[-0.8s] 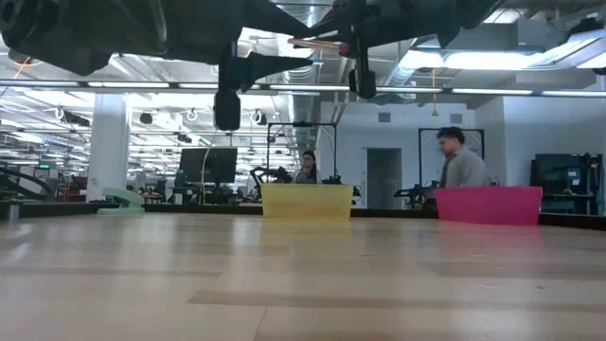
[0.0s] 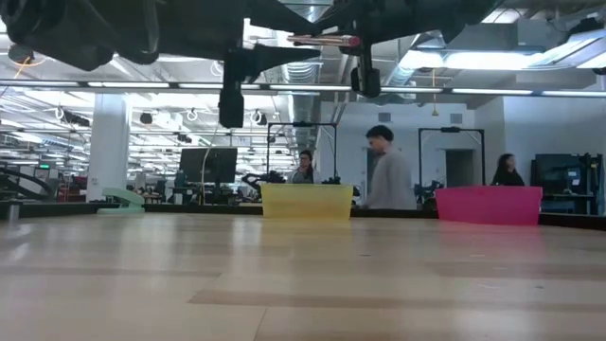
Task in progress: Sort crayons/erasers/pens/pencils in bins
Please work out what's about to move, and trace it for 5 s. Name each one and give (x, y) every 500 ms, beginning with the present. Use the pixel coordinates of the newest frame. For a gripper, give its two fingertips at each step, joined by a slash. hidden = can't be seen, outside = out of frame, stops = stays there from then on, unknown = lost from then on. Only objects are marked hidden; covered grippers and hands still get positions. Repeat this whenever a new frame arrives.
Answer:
orange pencil: (321, 41) (322, 40) (323, 40) (310, 50) (304, 86) (308, 133) (311, 166) (308, 187) (305, 206) stops
robot's left gripper: (320, 35)/(319, 52) (331, 40)/(329, 53) (326, 50)/(325, 53) (315, 56)/(315, 57) (299, 115)/(300, 115) (316, 133)/(316, 133) (310, 182)/(311, 182) (307, 190)/(308, 190) (304, 176)/(305, 177) (321, 140)/(321, 140) (288, 92)/(288, 92)
robot's right gripper: (295, 33)/(296, 36) (295, 32)/(295, 35) (298, 41)/(303, 64) (333, 10)/(336, 42) (386, 28)/(385, 29) (369, 16)/(369, 17) (363, 26)/(363, 26) (364, 26)/(363, 27) (367, 39)/(367, 39) (389, 73)/(389, 73) (423, 77)/(423, 77)

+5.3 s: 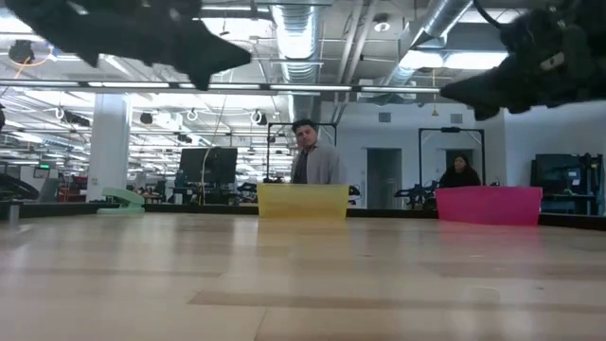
robot's left gripper: (255, 59)/(255, 59) (207, 59)/(207, 58) (177, 67)/(177, 67) (168, 88)/(168, 88) (165, 84)/(165, 83) (169, 95)/(168, 94) stops
robot's right gripper: (442, 85)/(442, 86) (453, 93)/(453, 93) (458, 95)/(458, 95) (467, 94)/(467, 94) (464, 100)/(464, 101) (462, 108)/(462, 108) stops

